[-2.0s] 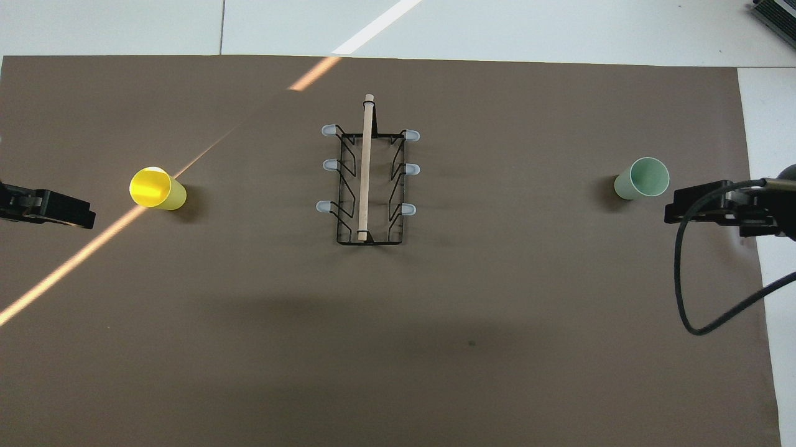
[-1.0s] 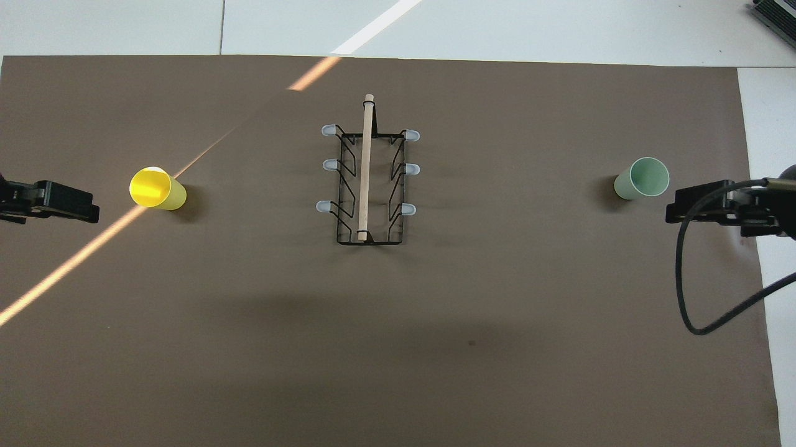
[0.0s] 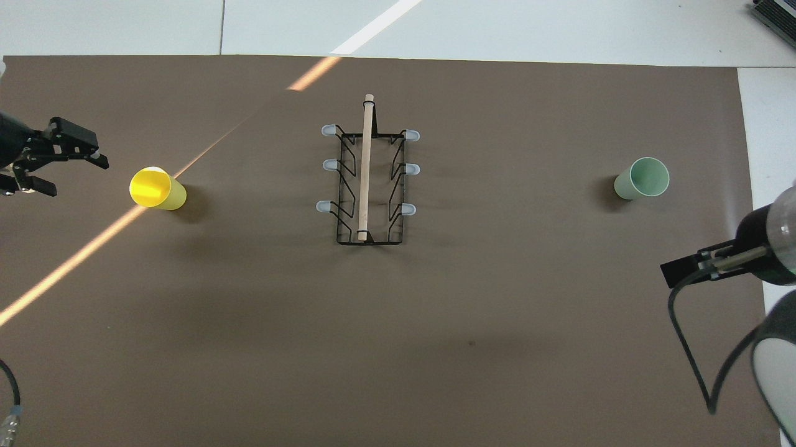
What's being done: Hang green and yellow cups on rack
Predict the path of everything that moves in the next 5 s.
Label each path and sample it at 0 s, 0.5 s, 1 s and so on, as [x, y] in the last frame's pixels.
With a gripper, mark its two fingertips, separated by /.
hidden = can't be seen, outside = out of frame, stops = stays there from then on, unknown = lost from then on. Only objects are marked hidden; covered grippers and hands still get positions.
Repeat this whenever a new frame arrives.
yellow cup: [157, 189] [157, 189] [157, 189] [157, 189] [157, 189] [157, 189] [157, 188] [162, 183] [172, 174] [176, 164] [194, 169]
robot's left gripper: [106, 152]/[63, 184] [110, 138]/[84, 180] [106, 143]/[95, 188] [110, 169]/[110, 211] [117, 176]/[127, 216] [130, 178]/[146, 214] [141, 173]/[159, 209] [155, 166]/[174, 201] [180, 158]/[196, 189] [180, 145]/[187, 177] [195, 147]/[190, 181]
robot's right gripper: [741, 239]/[674, 271] [720, 186]/[686, 238] [714, 174]/[699, 231] [688, 170]/[696, 223] [646, 169]/[658, 217] [610, 177]/[621, 221] [602, 176]/[611, 219] [608, 164]/[622, 204] [614, 164]/[631, 202] [624, 161]/[643, 199] [627, 164]/[648, 199]

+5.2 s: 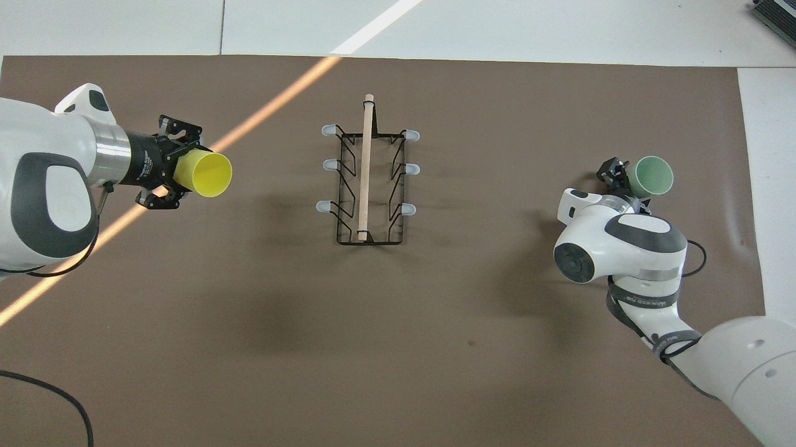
yellow cup: [203, 173] [240, 186] [273, 193] [289, 191] hidden [312, 202] [327, 206] [331, 210] stops
green cup: [648, 178] [650, 179] [652, 181] [656, 179] [655, 180] [634, 188] [584, 190] [553, 188] [534, 186] [548, 190] [531, 189]
robot's left gripper: [207, 150]/[198, 183] [247, 163]/[225, 190] [285, 171]/[254, 191] [290, 162]/[260, 182] [304, 166]/[275, 187] [324, 185]/[296, 206] [341, 187]/[301, 215] [334, 184]/[290, 207] [289, 172]/[240, 188] [212, 177]/[157, 183] [129, 192]/[71, 188]
robot's right gripper: [626, 164]/[648, 199] [630, 167]/[647, 195] [632, 169]/[647, 192] [629, 164]/[642, 188] [643, 163]/[650, 191] [612, 172]/[607, 204] [576, 168]/[560, 202] [537, 164]/[514, 196] [513, 164]/[498, 203] [527, 161]/[513, 205] [529, 147]/[511, 190]

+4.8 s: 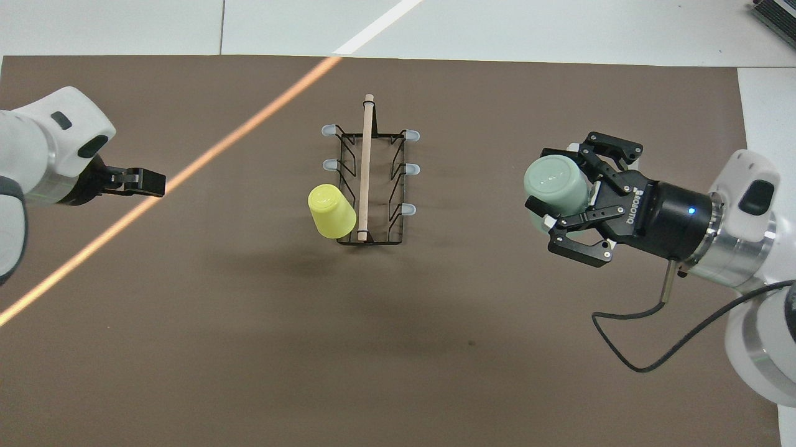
green cup: [556, 190] [498, 187] [454, 190] [419, 205] [403, 213] stops
robot's left gripper: [159, 188]/[103, 188] [97, 202]/[37, 193] [73, 213]/[11, 203] stops
robot's right gripper: [535, 155]/[519, 199] [474, 149]/[454, 187] [439, 157]/[418, 190] [397, 182]/[377, 213] [397, 187]/[378, 216] [397, 191]/[378, 219] [401, 191]/[378, 226] [404, 185]/[377, 227] [424, 157]/[394, 206] [496, 134]/[481, 193] [566, 183]/[570, 240]

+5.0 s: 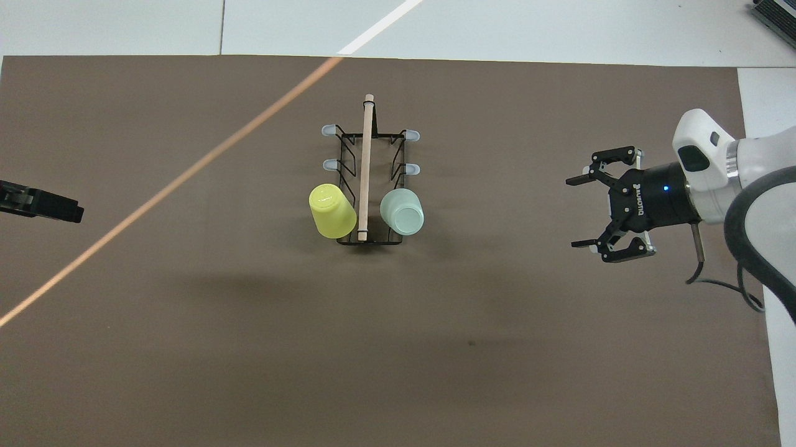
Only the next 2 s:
robot's right gripper: [568, 184]/[572, 241] [636, 194]/[623, 246] [672, 228]/[627, 250] [684, 220]/[632, 231] [706, 211]/[645, 211]

